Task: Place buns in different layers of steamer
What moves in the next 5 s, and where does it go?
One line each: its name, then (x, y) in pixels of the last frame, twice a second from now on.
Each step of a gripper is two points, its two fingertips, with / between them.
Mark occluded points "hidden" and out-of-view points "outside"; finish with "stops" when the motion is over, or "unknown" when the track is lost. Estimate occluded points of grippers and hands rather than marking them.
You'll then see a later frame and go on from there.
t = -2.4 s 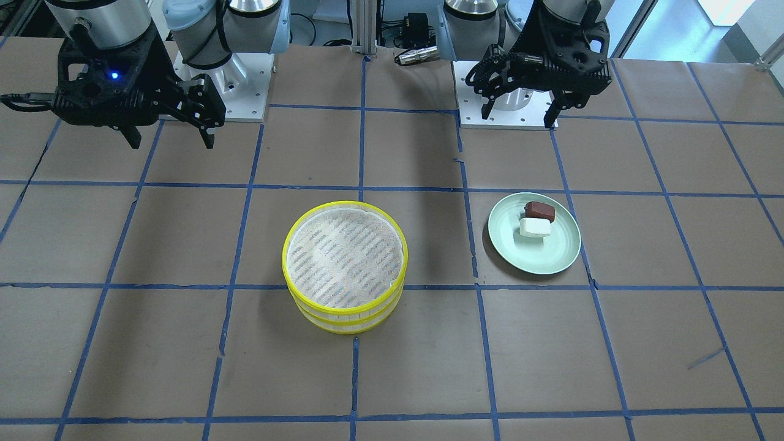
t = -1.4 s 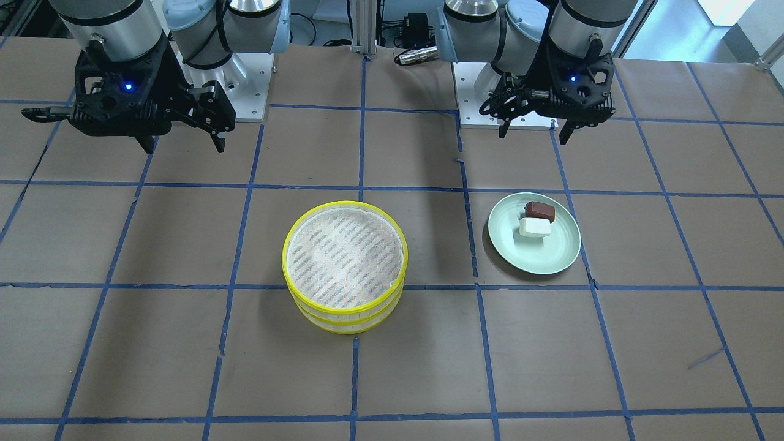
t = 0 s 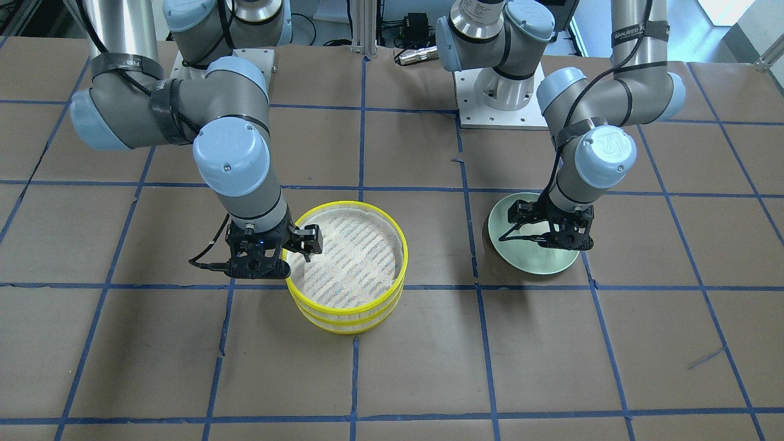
yellow-rimmed steamer tier with cloth liner: (345, 261) (320, 263) (294, 264) (266, 266) (222, 264) (197, 263) (210, 264) (256, 264) (300, 262) (344, 260) (349, 260)
white bun: hidden hidden hidden (537, 256) (463, 271) hidden (355, 251) (355, 251) hidden hidden hidden
robot's left gripper: (559, 226)/(519, 224) (551, 228)/(514, 226) (556, 235)/(541, 235) (549, 249)/(541, 250) (458, 267)/(450, 269) (397, 263)/(376, 273) (436, 262)/(392, 273) (527, 231)/(483, 235) (546, 213)/(507, 214) (552, 210)/(513, 211) (552, 211)/(516, 212)
robot's right gripper: (308, 254)/(261, 254) (294, 259)/(279, 259) (281, 258)/(277, 258) (201, 264)/(196, 264) (141, 264)/(136, 264) (136, 261)/(131, 261) (139, 260)/(133, 260) (199, 254)/(195, 253) (282, 240)/(278, 239) (293, 243)/(289, 242) (292, 244)/(288, 243)

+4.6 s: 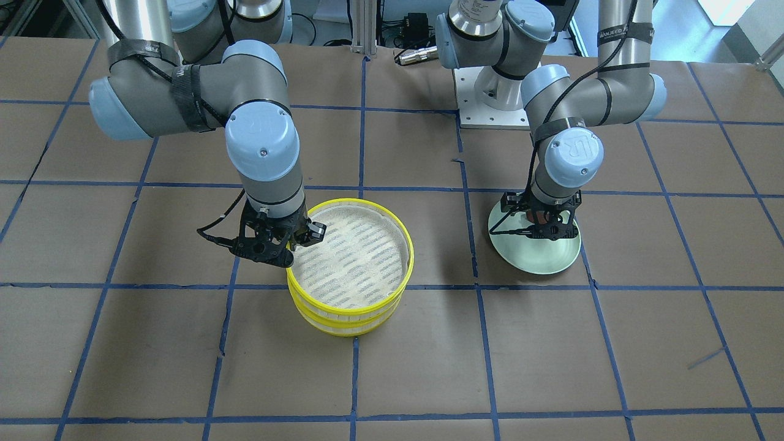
brown bun: hidden hidden hidden hidden (528, 257) (478, 253) (423, 252) (355, 258) (323, 263) (327, 284) (327, 284)
robot's left gripper: (552, 210)/(513, 211) (553, 211)/(518, 212) (550, 222)/(537, 223) (549, 242)/(544, 242) (529, 250)/(525, 251) (492, 251)/(489, 252) (416, 246)/(412, 247) (375, 235)/(354, 242) (425, 238)/(379, 244) (536, 191)/(487, 195) (587, 112)/(533, 117)
robot's right gripper: (293, 244)/(289, 243) (292, 244)/(288, 243) (292, 244)/(288, 243) (291, 247)/(287, 246) (294, 247)/(283, 244) (275, 257)/(240, 247) (223, 182)/(172, 174) (218, 113)/(152, 114) (217, 136)/(150, 137) stops

